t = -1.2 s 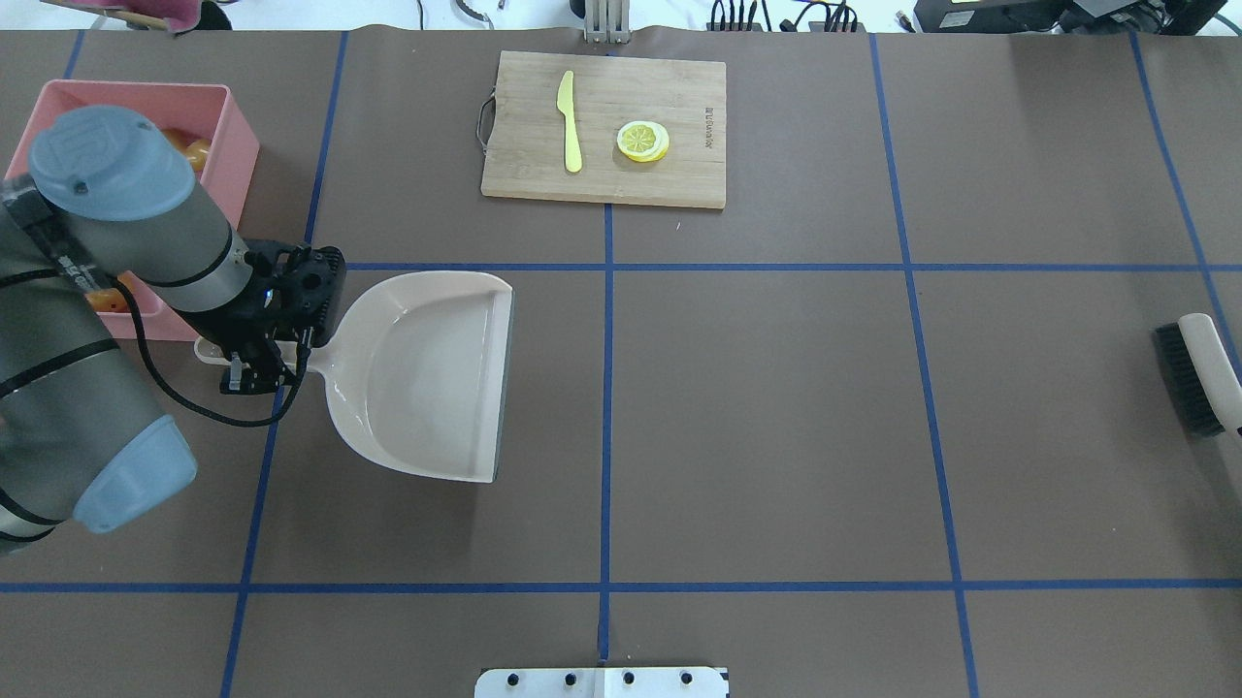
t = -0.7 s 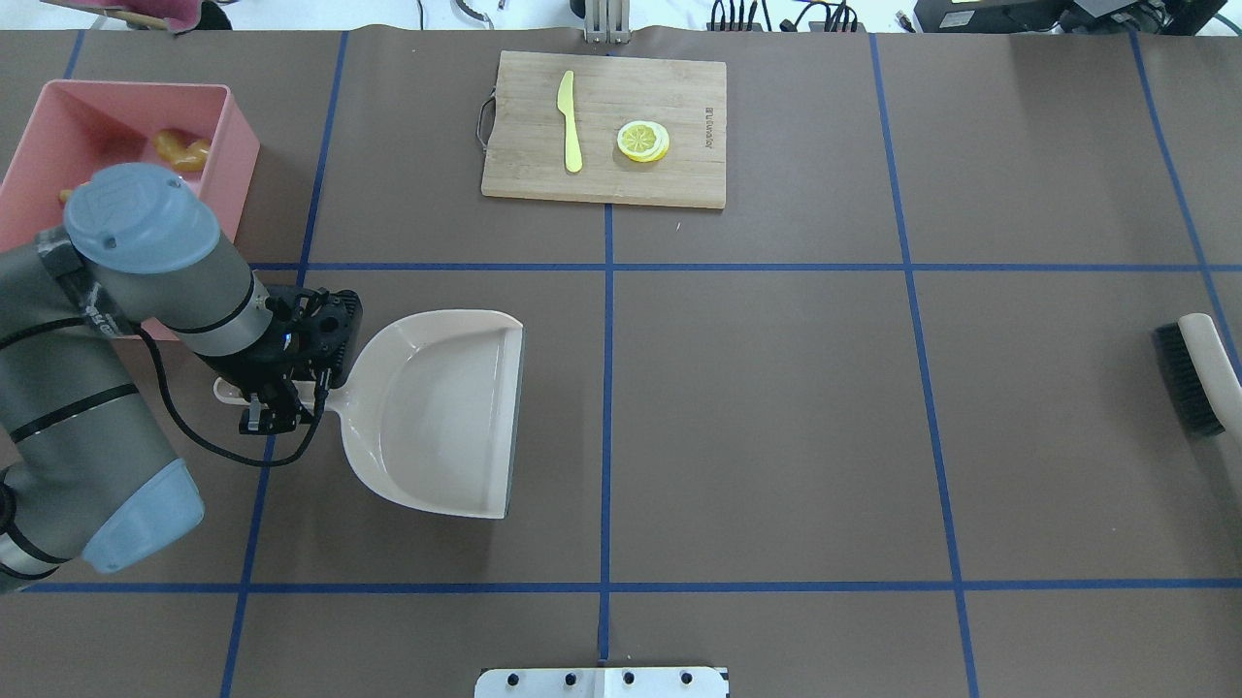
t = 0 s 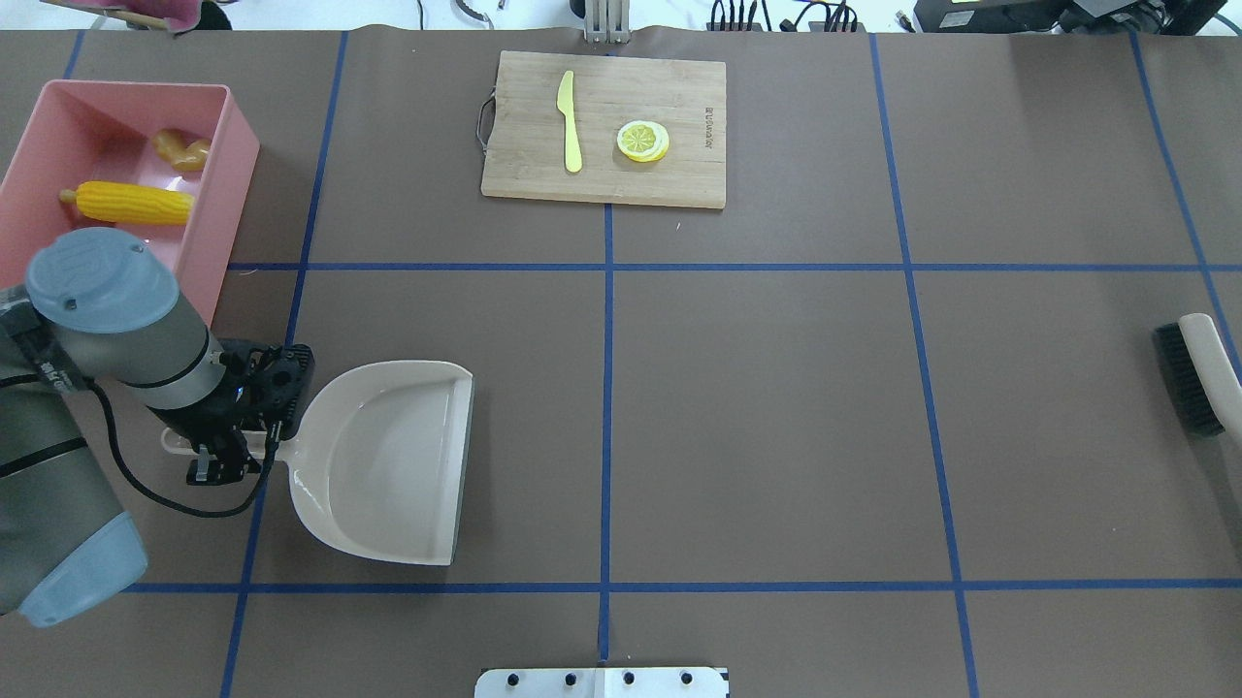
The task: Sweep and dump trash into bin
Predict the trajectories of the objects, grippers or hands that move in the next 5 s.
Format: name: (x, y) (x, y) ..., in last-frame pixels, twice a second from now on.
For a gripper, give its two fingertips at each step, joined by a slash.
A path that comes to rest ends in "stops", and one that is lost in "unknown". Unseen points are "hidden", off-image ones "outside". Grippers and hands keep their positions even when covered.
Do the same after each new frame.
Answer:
robot's left gripper: (257, 460)/(257, 460) (245, 462)/(242, 469) (248, 412)/(226, 487) (200, 352)/(225, 421) (6, 255)/(67, 300) outside outside outside outside stops

